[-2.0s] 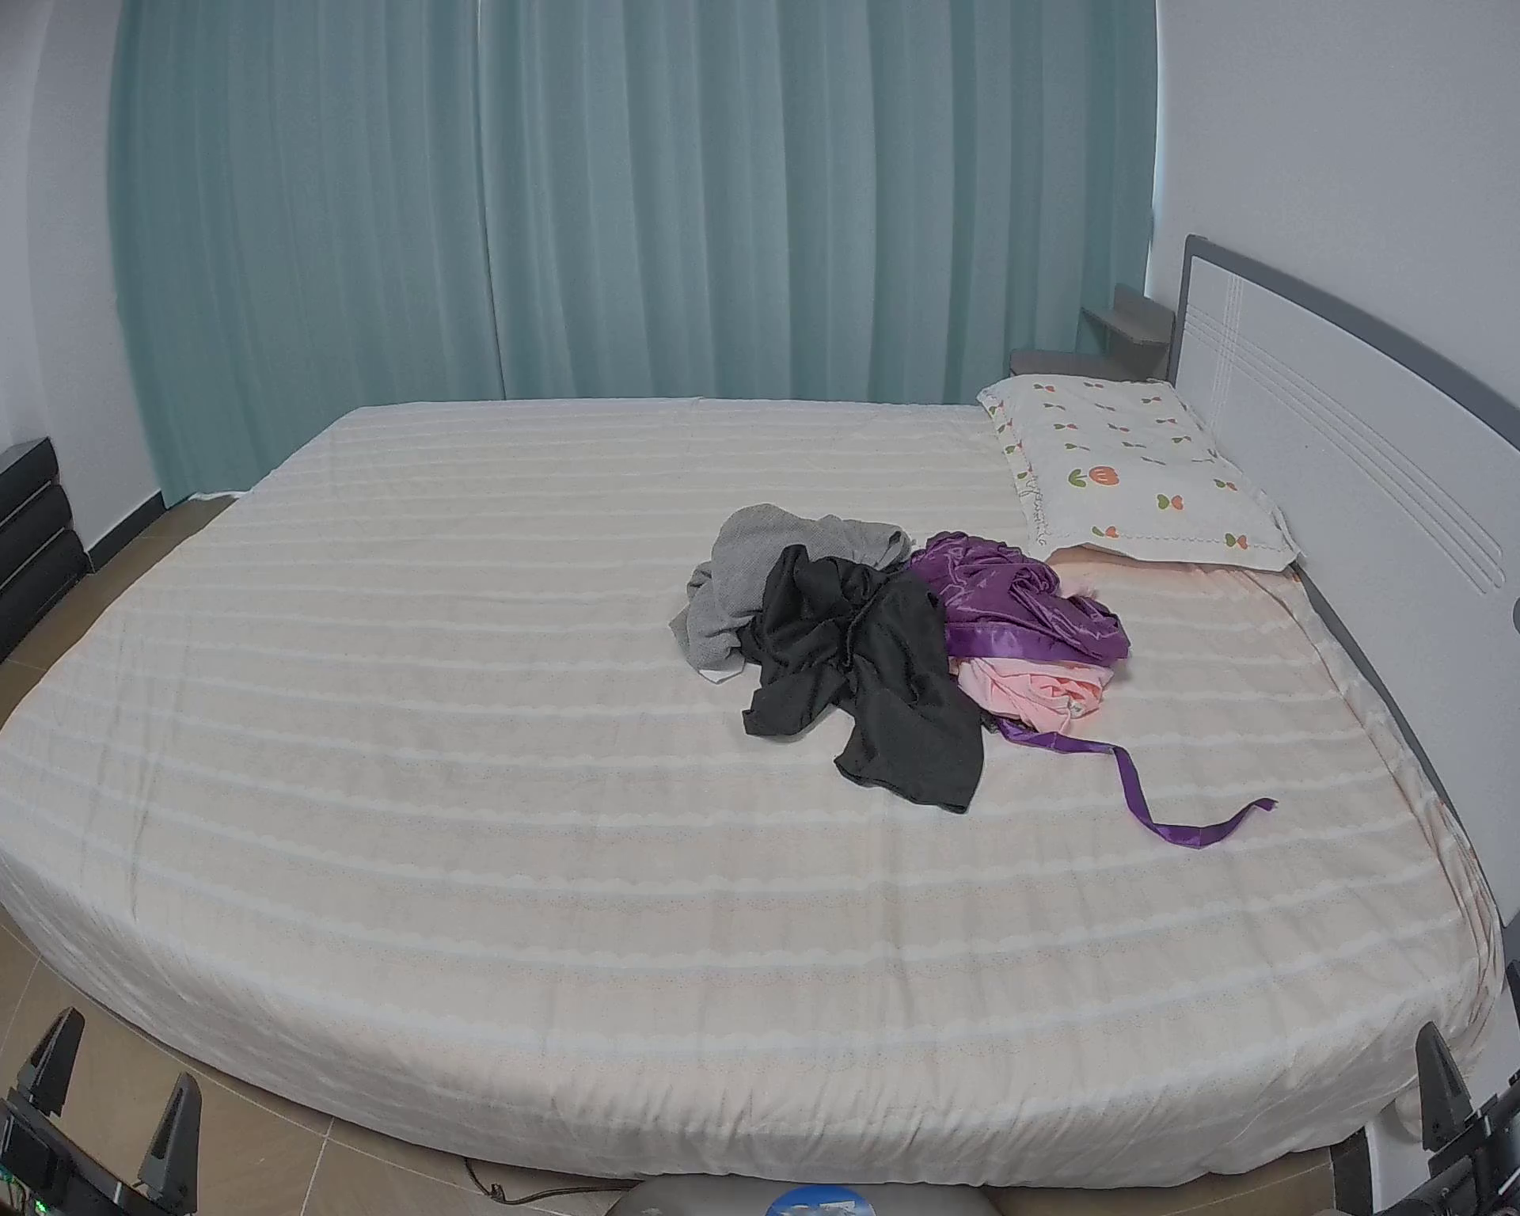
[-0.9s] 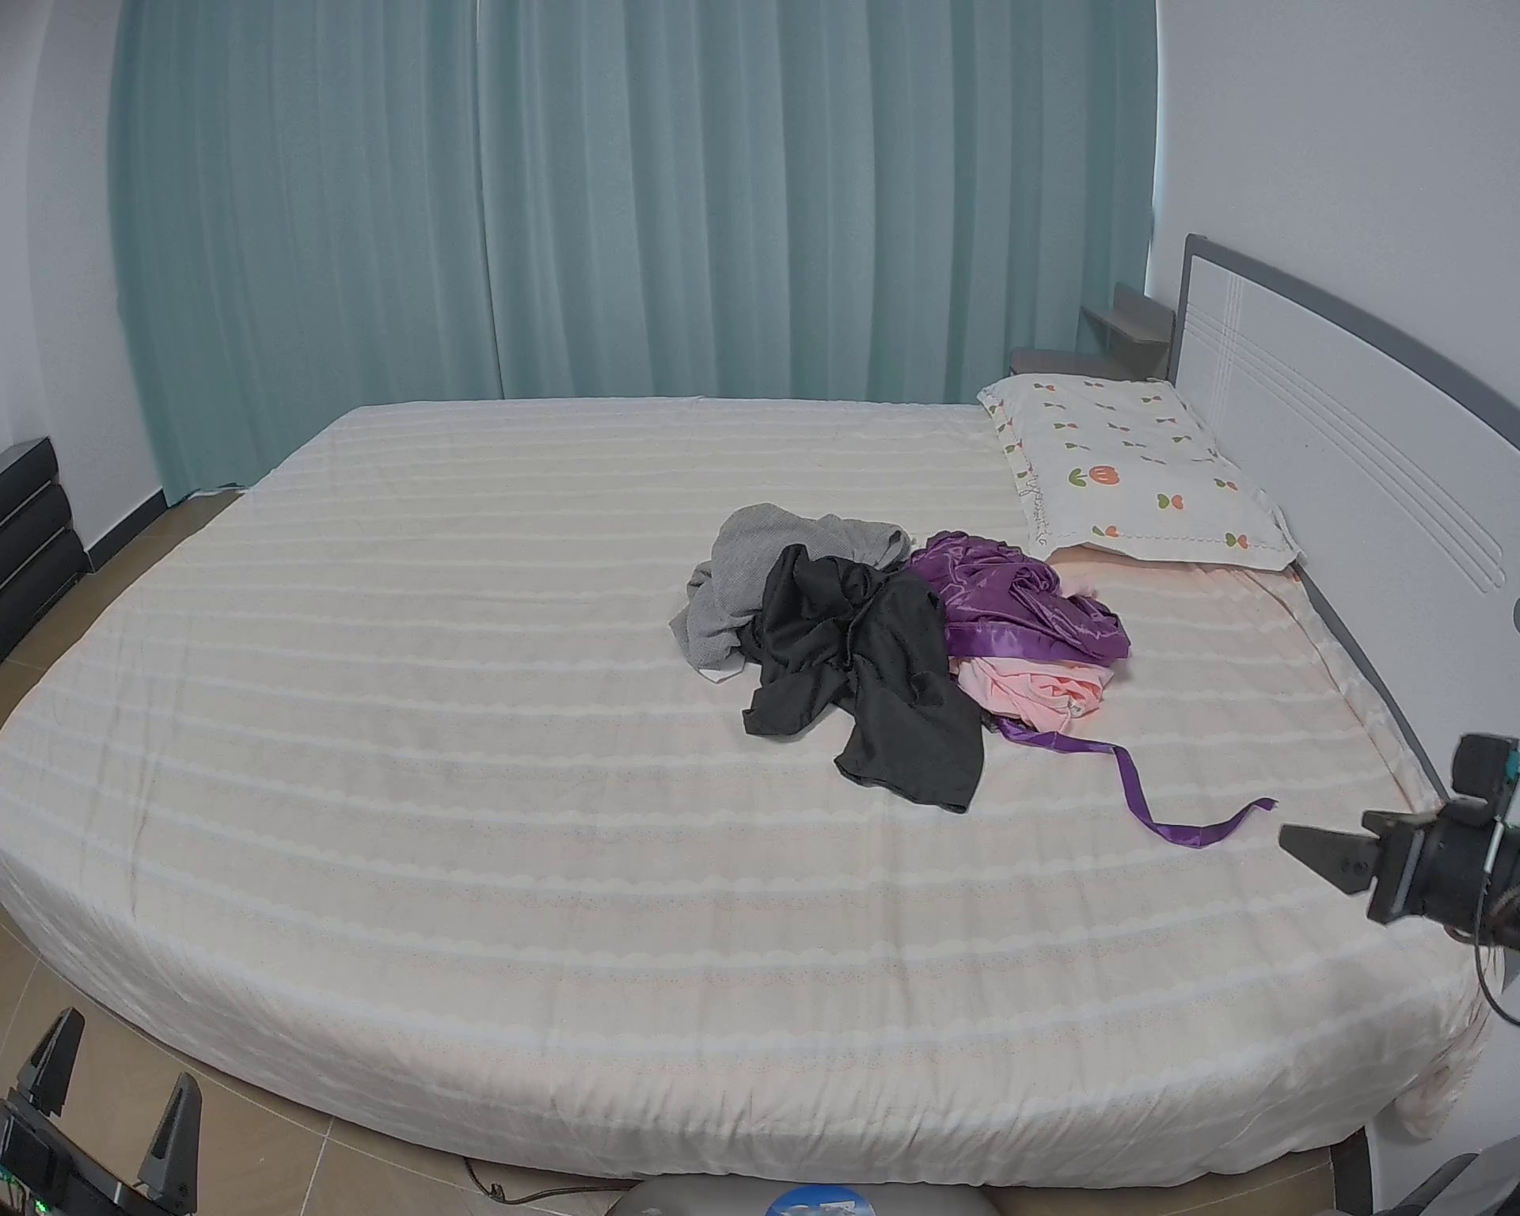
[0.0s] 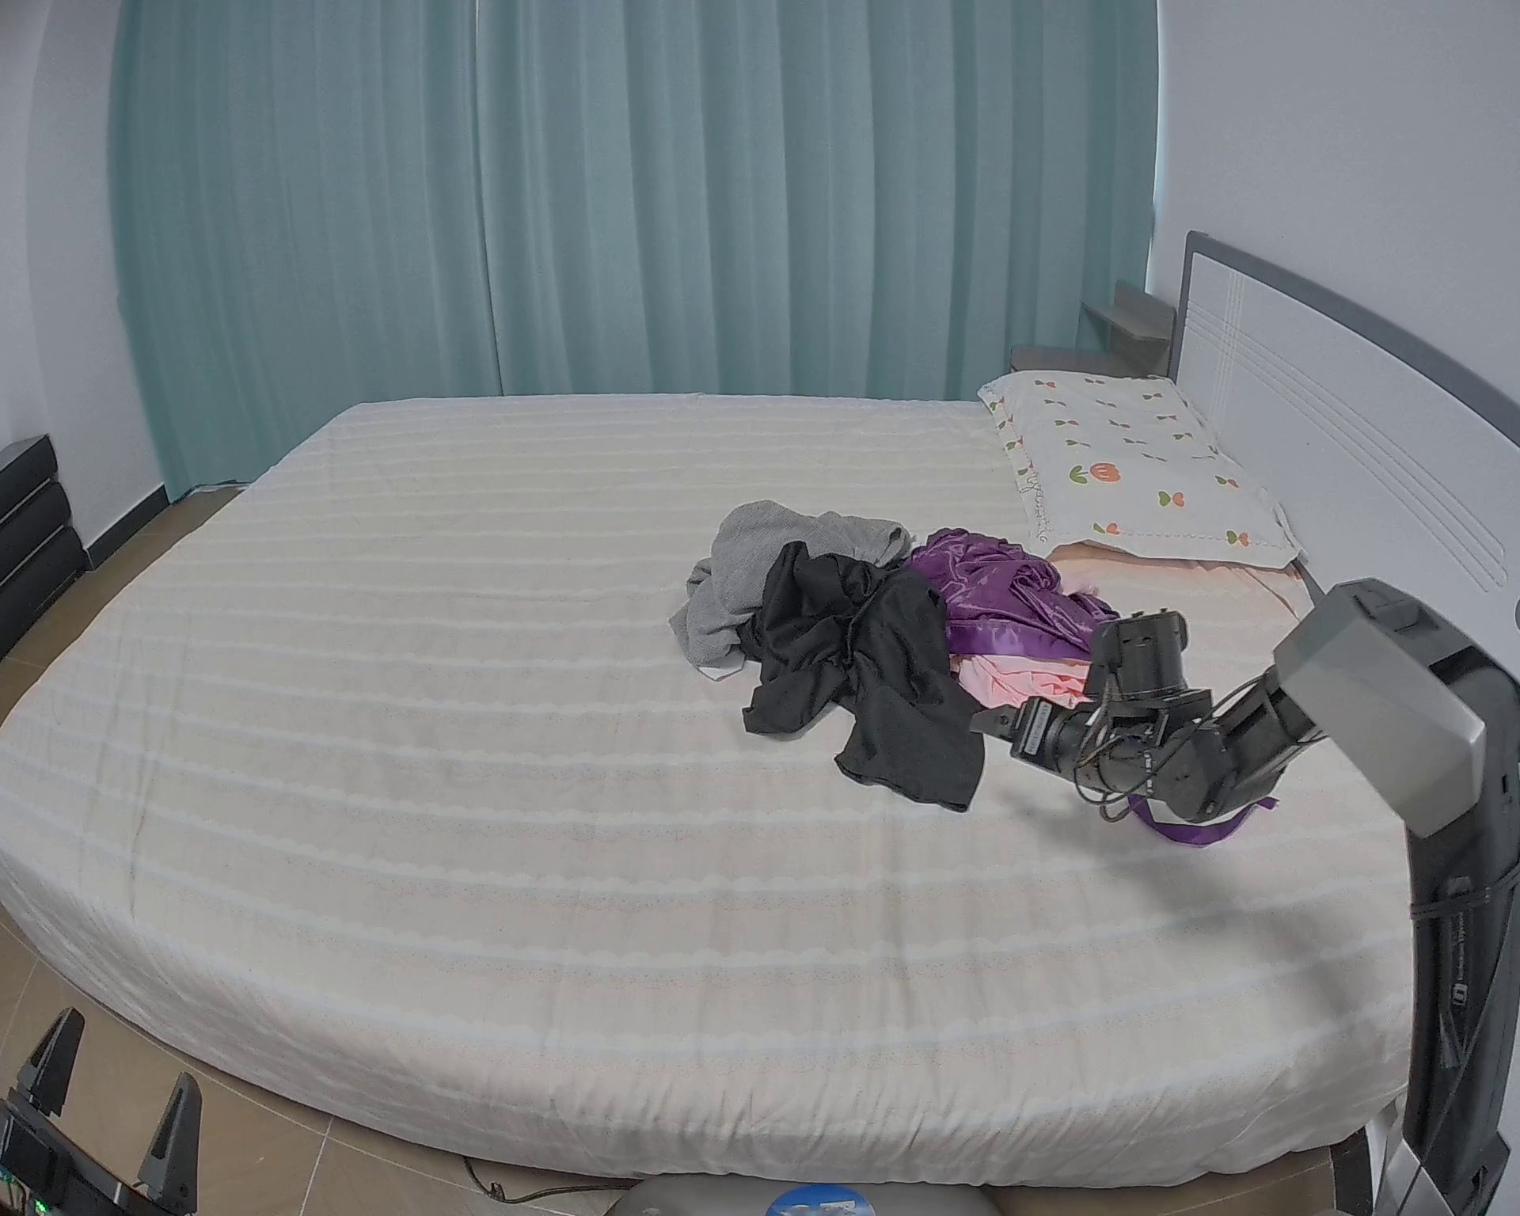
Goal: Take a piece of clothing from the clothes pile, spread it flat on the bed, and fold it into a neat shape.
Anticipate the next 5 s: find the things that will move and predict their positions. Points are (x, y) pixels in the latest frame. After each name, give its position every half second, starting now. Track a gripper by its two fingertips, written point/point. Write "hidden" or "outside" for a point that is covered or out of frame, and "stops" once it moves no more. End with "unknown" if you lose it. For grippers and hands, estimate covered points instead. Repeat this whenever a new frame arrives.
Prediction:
black T-shirt: (867, 667) (867, 667) (867, 667) (869, 665) (862, 672) (891, 694) (943, 703) (953, 701) (952, 705) (951, 717) (953, 733)
robot's left gripper: (81, 1015)/(190, 1079) (81, 1015)/(190, 1079) (81, 1015)/(190, 1079) (81, 1015)/(190, 1079) (81, 1015)/(190, 1079) (64, 998)/(170, 1064) (59, 846)/(143, 917) (341, 902)/(448, 965) (570, 894)/(687, 927) (699, 869)/(809, 893) (750, 812)/(838, 822)
robot's right gripper: (978, 728)/(1057, 762) (911, 771)/(989, 806) (924, 770)/(958, 786) (945, 779)/(949, 782) (973, 726)/(977, 730) (1003, 540)/(1006, 546) (1051, 403)/(1052, 411) (1063, 382)/(1064, 390) (1062, 405)/(1063, 412) (1059, 398)/(1060, 406) (1070, 394)/(1071, 402)

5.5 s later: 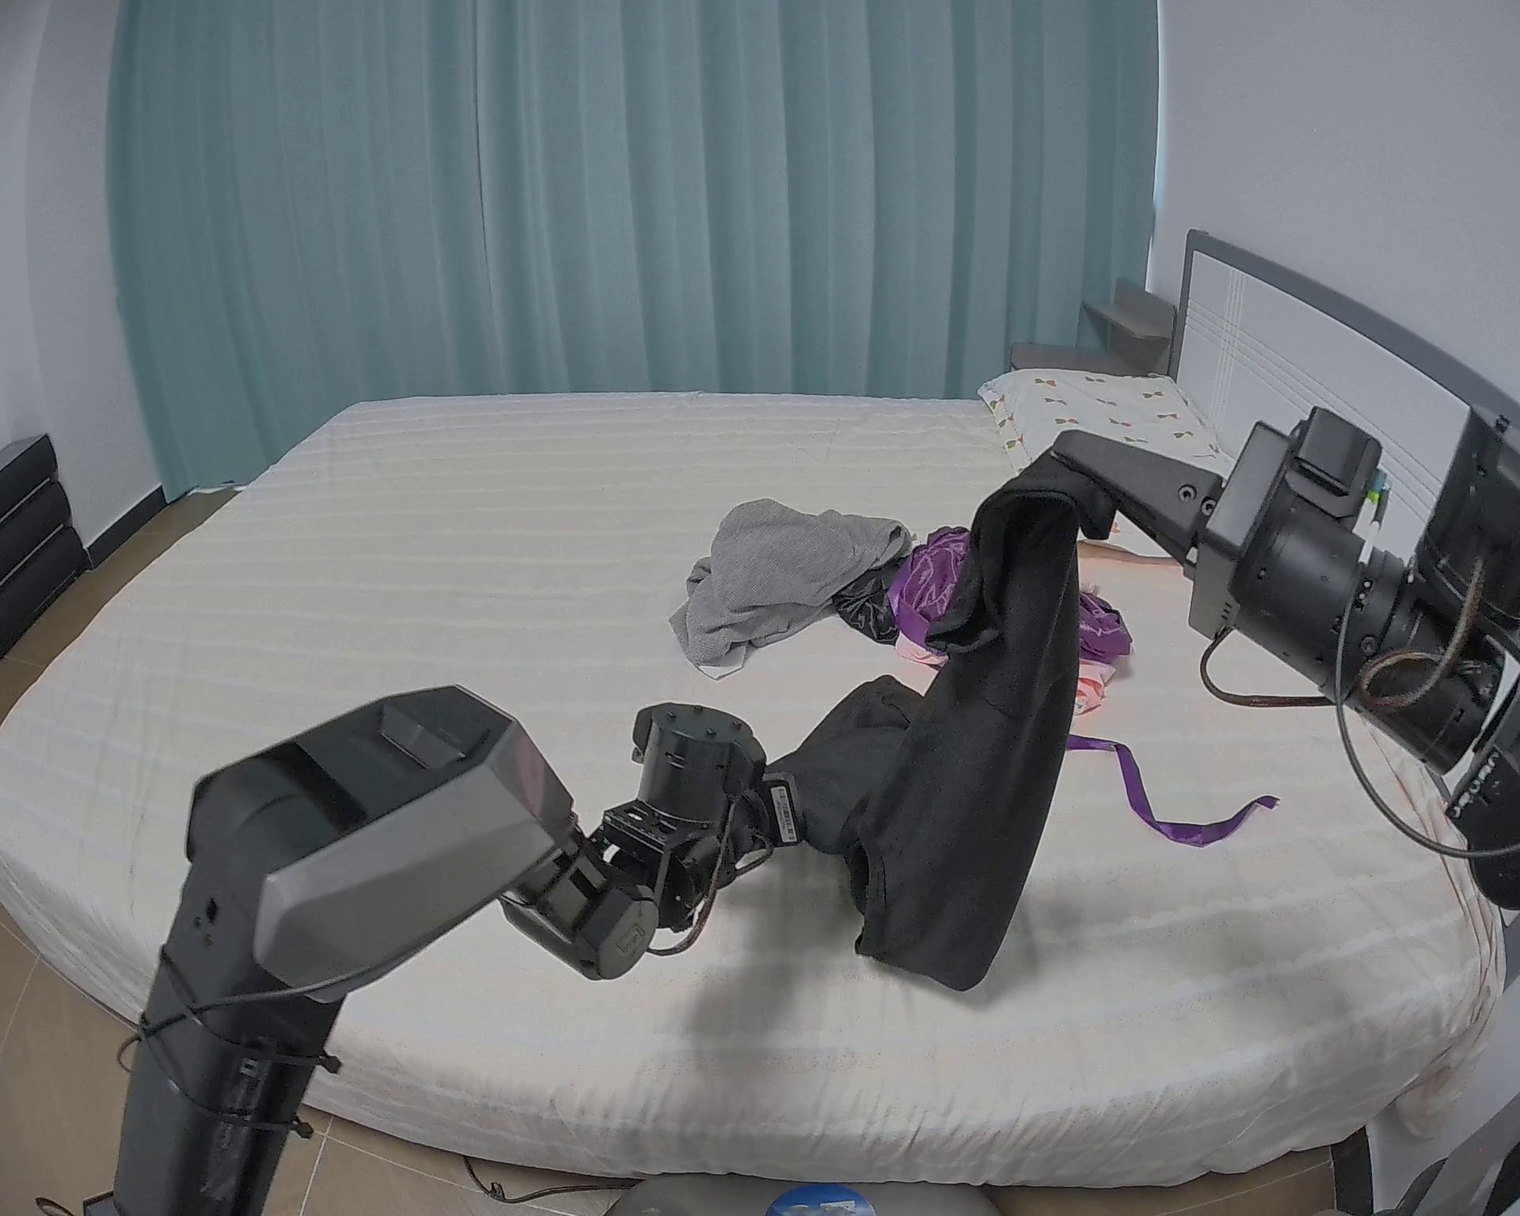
black T-shirt: (955, 748) (878, 740) (800, 732) (810, 848) (810, 836) (806, 830) (805, 825) (828, 810) (843, 805) (843, 816) (843, 820)
robot's left gripper: (753, 783)/(760, 782) (639, 573)/(647, 570) (559, 598)/(566, 592) (588, 803)/(595, 799) (586, 826)/(592, 821) (580, 803)/(586, 798) (564, 784)/(570, 779) (562, 745)/(568, 740) (562, 740)/(567, 734) (558, 730)/(563, 724) (551, 734)/(556, 728)
robot's right gripper: (1065, 448)/(1067, 454) (1104, 323)/(1107, 330) (1060, 483)/(1064, 487) (990, 702)/(994, 706) (981, 721)/(985, 724) (981, 721)/(986, 725) (986, 714)/(991, 717) (998, 695)/(1003, 698) (1024, 679)/(1029, 682) stops

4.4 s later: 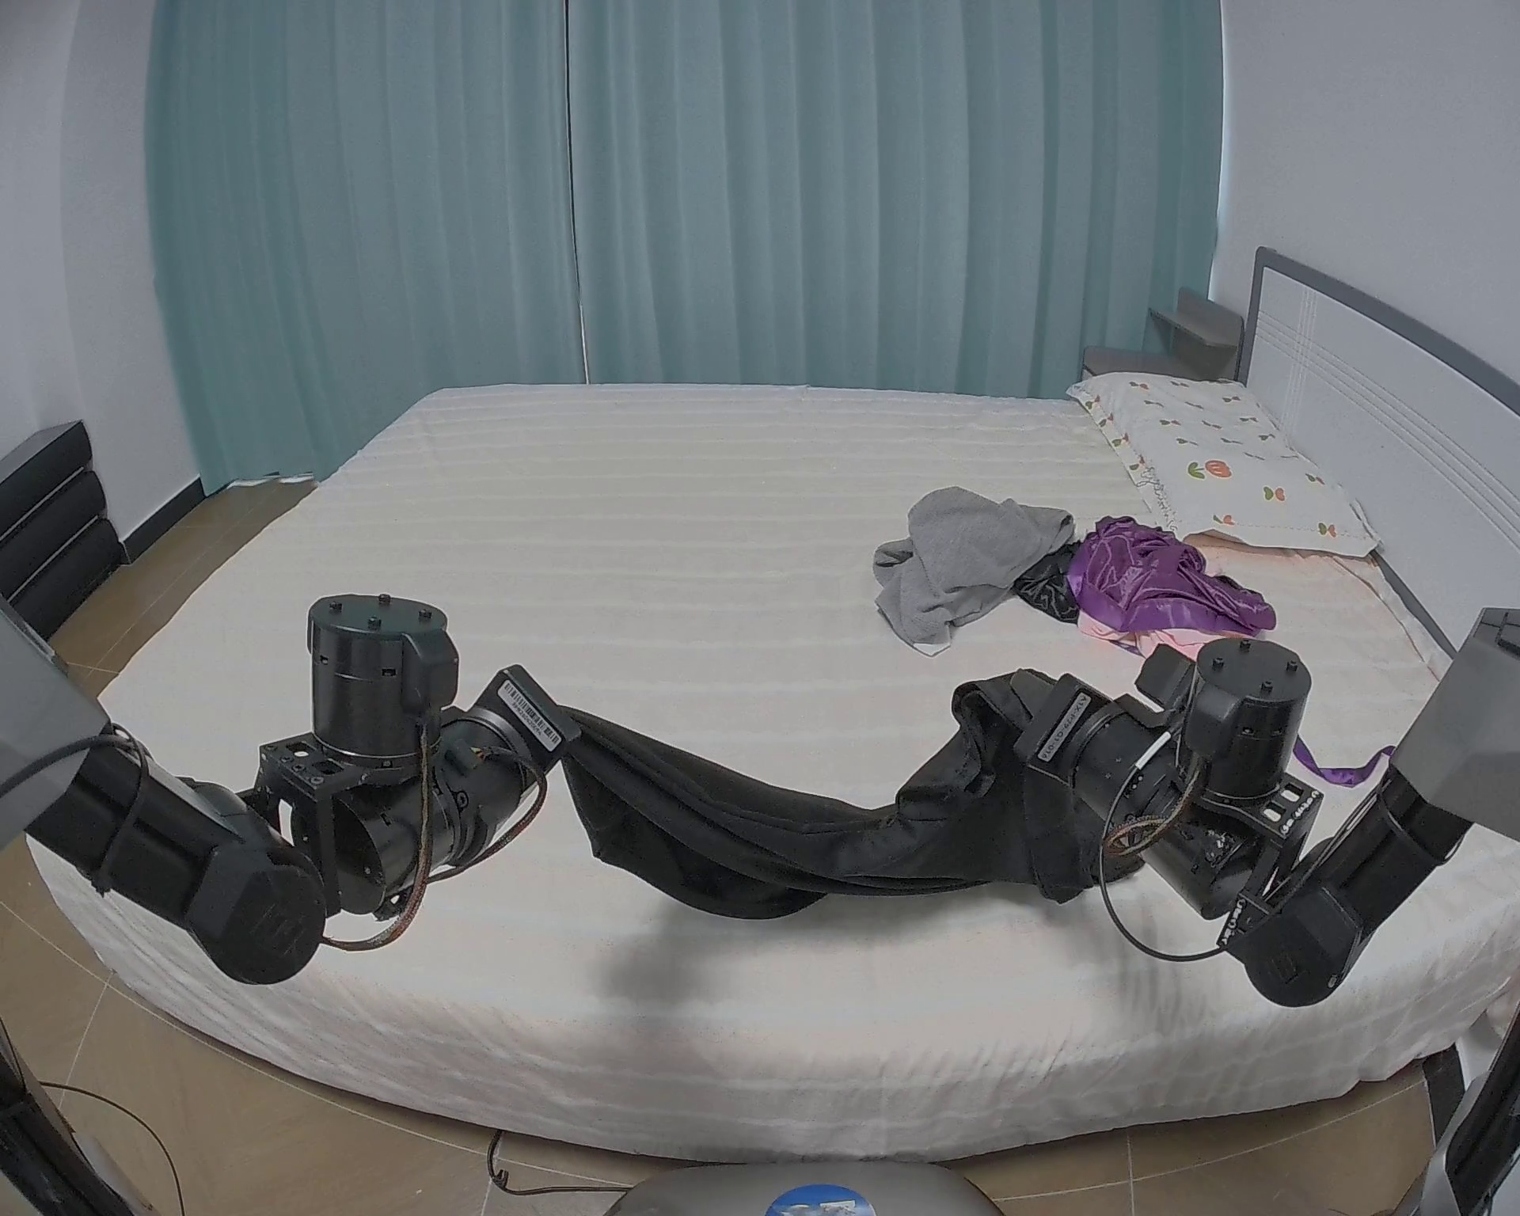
black T-shirt: (843, 815) (843, 820) (845, 824) (855, 833) (862, 829) (859, 772) (856, 714) (855, 755) (851, 851) (848, 888) (846, 891)
robot's left gripper: (558, 729)/(563, 723) (552, 732)/(557, 726) (546, 743)/(551, 737) (531, 775)/(537, 769) (491, 779)/(496, 773) (412, 592)/(418, 584) (480, 411)/(486, 402) (546, 524)/(551, 517) (597, 670)/(602, 665) (571, 780)/(646, 709) (528, 744)/(589, 664)
robot's right gripper: (1021, 681)/(1026, 684) (1021, 680)/(1026, 683) (1031, 681)/(1036, 685) (1068, 708)/(1073, 711) (1165, 661)/(1169, 665) (1340, 430)/(1342, 436) (1254, 284)/(1257, 290) (1109, 388)/(1114, 392) (1047, 547)/(1051, 550) (996, 645)/(1070, 682) (1039, 550)/(1101, 607)

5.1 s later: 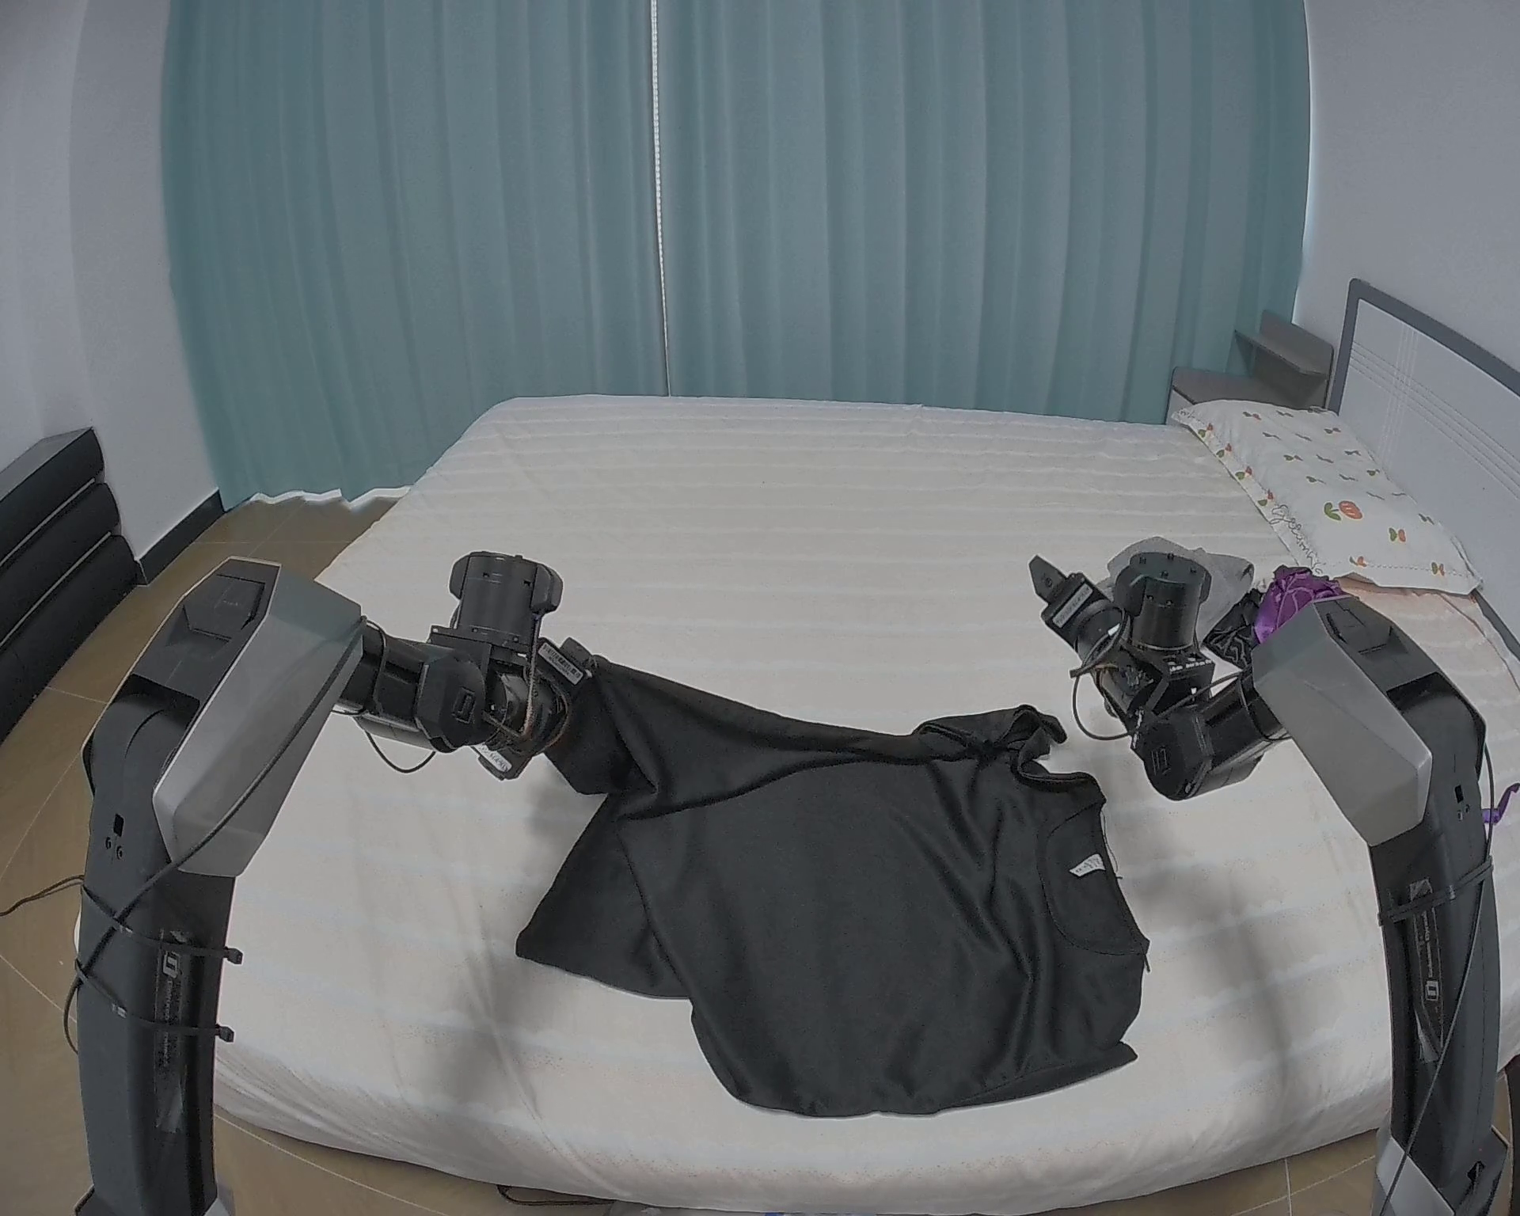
black T-shirt: (846, 891) (850, 900) (850, 900) (850, 899) (850, 898) (856, 891) (857, 892) (857, 893) (856, 886) (850, 858) (836, 850)
robot's left gripper: (525, 753)/(586, 673) (519, 859)/(595, 791) (504, 865)/(561, 777) (487, 893)/(541, 803) (484, 895)/(537, 805) (480, 893)/(533, 804) (481, 892)/(534, 803) (480, 902)/(534, 814) (481, 932)/(540, 845) (477, 989)/(539, 904) (487, 984)/(552, 899)
robot's right gripper: (1038, 571)/(1102, 627) (1023, 674)/(1087, 724) (1009, 701)/(1070, 762) (966, 689)/(1029, 749) (983, 719)/(989, 724) (983, 630)/(986, 633) (961, 604)/(1022, 646) (983, 657)/(1045, 708) (1025, 760)/(1081, 826) (1062, 797)/(1100, 881) (1060, 805)/(1099, 888)

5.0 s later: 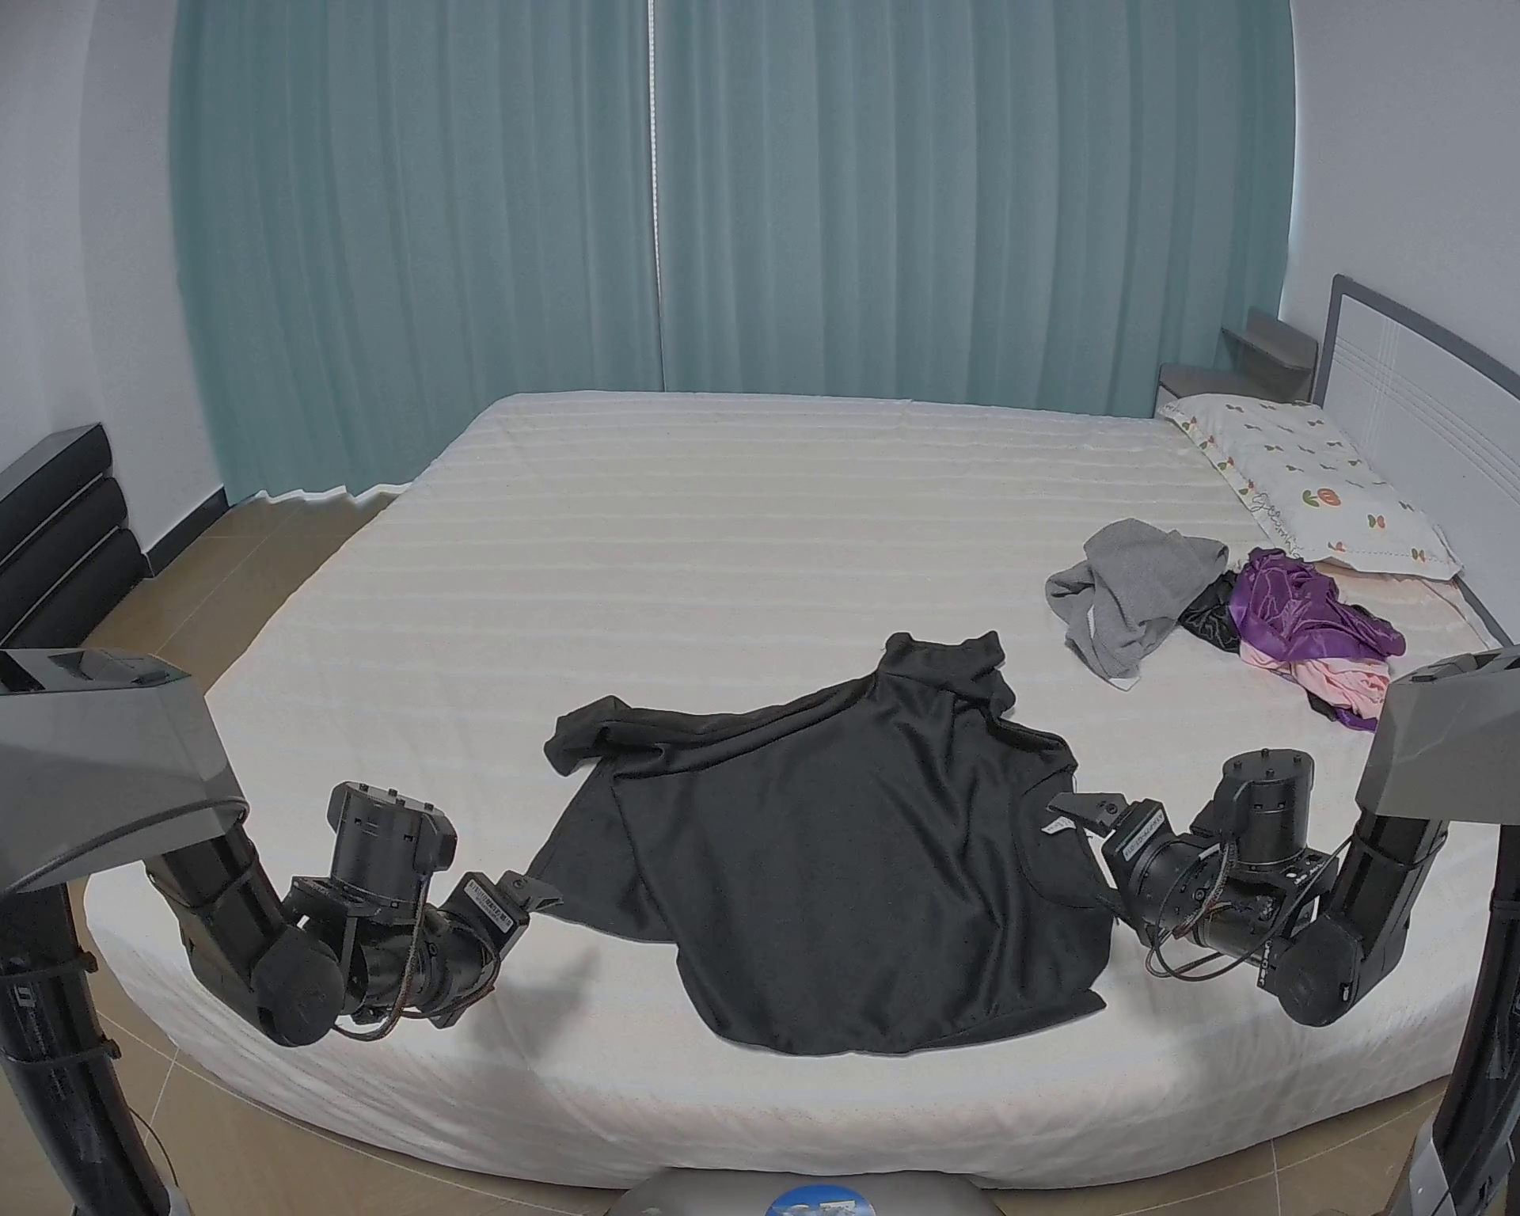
black T-shirt: (836, 850) (800, 864) (800, 867) (800, 867) (800, 867) (799, 867) (798, 867) (792, 868) (783, 871) (772, 875) (760, 879)
robot's left gripper: (487, 984)/(552, 899) (472, 945)/(544, 869) (471, 916)/(546, 851) (467, 906)/(545, 849) (469, 906)/(547, 849) (441, 916)/(517, 858) (456, 906)/(522, 856) (460, 900)/(464, 897) (399, 923)/(403, 920) (342, 970)/(347, 967) (331, 985)/(336, 982)
robot's right gripper: (1060, 805)/(1099, 888) (1054, 811)/(1097, 892) (1051, 821)/(1096, 900) (1049, 828)/(1095, 905) (1047, 832)/(1094, 907) (1045, 834)/(1093, 909) (1045, 835)/(1092, 910) (1051, 839)/(1103, 909) (1047, 892)/(1115, 944) (1020, 943)/(1098, 981) (1029, 937)/(1036, 940)

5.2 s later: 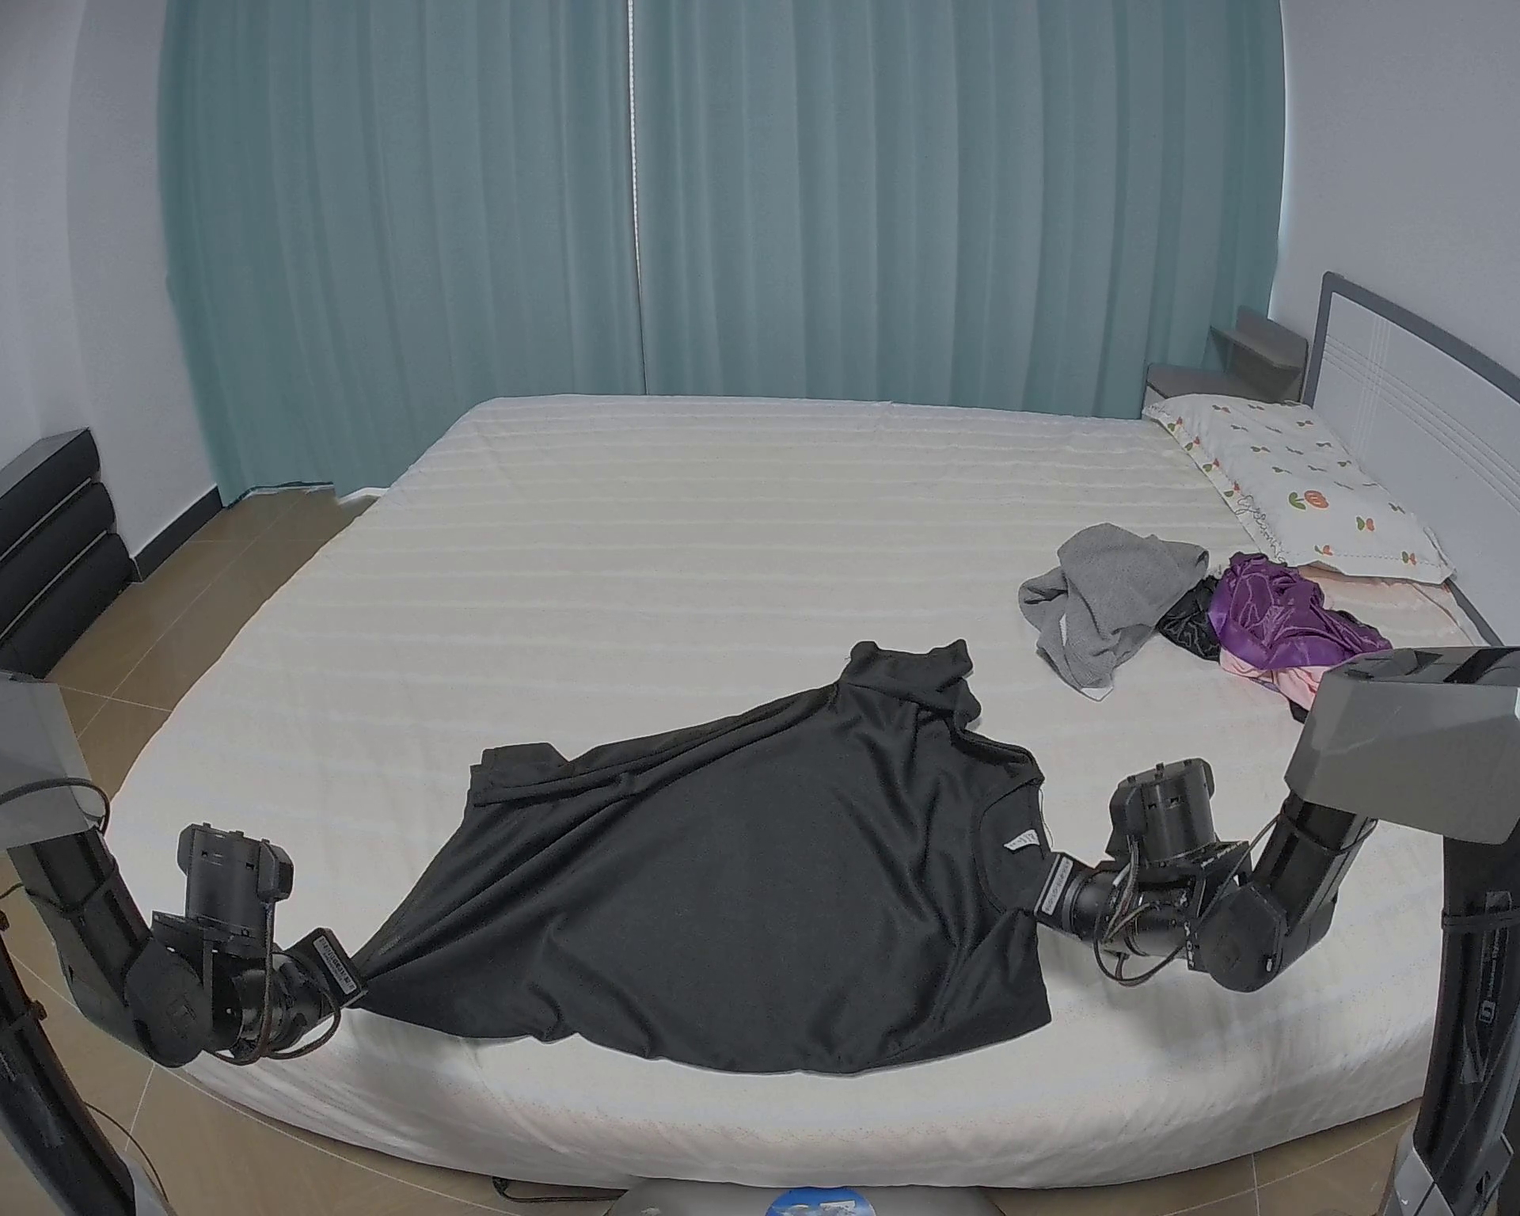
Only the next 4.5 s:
black T-shirt: (755, 881) (732, 860) (732, 861) (732, 862) (732, 862) (732, 862) (732, 862) (732, 863) (736, 868) (747, 884)
robot's left gripper: (334, 991)/(339, 988) (344, 1006)/(349, 1003) (352, 1018)/(356, 1015) (353, 1026)/(357, 1023) (355, 1033)/(360, 1030) (358, 1036)/(363, 1033) (359, 1036)/(364, 1034) (359, 1037)/(364, 1035) (359, 1040)/(364, 1038) (351, 1055)/(356, 1053)
robot's right gripper: (1027, 901)/(1031, 903) (1018, 780)/(1021, 783) (990, 773)/(1057, 828) (1015, 839)/(1093, 878) (963, 930)/(1049, 955) (929, 935)/(1016, 958) (920, 933)/(1008, 953) (951, 944)/(980, 949) (978, 945)/(983, 947) (1051, 968)/(1055, 970)

